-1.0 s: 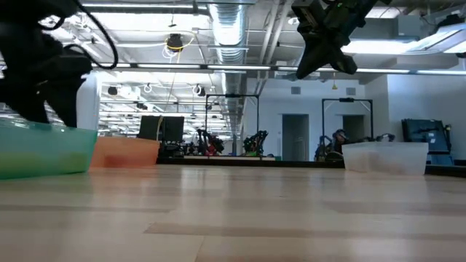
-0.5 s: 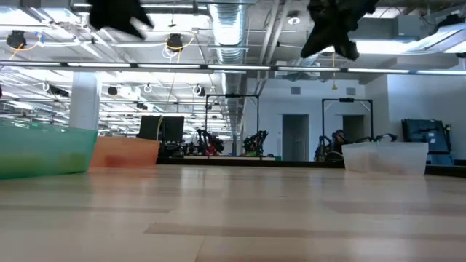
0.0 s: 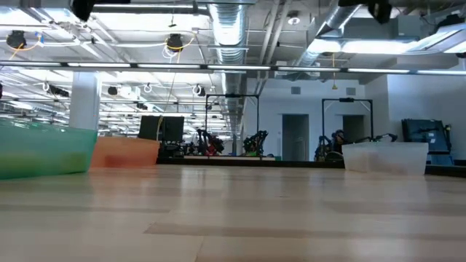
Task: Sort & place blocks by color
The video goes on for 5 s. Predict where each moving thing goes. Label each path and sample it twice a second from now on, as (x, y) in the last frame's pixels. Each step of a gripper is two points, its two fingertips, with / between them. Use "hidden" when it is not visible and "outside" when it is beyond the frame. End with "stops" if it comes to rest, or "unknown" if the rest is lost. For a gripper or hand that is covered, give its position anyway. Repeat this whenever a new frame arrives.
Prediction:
robot's left gripper: (134, 2)/(135, 1) (137, 20)/(137, 20) (129, 18)/(129, 18) (134, 37)/(134, 37) (132, 57)/(132, 57) (133, 67)/(133, 67) (131, 83)/(131, 83) (133, 72)/(133, 72) (120, 58)/(120, 58) (129, 87)/(129, 87) (129, 87)/(129, 87)
robot's right gripper: (335, 4)/(335, 4) (345, 18)/(345, 18) (360, 34)/(360, 34) (359, 57)/(359, 57) (360, 64)/(360, 64) (363, 72)/(363, 72) (363, 76)/(361, 78) stops

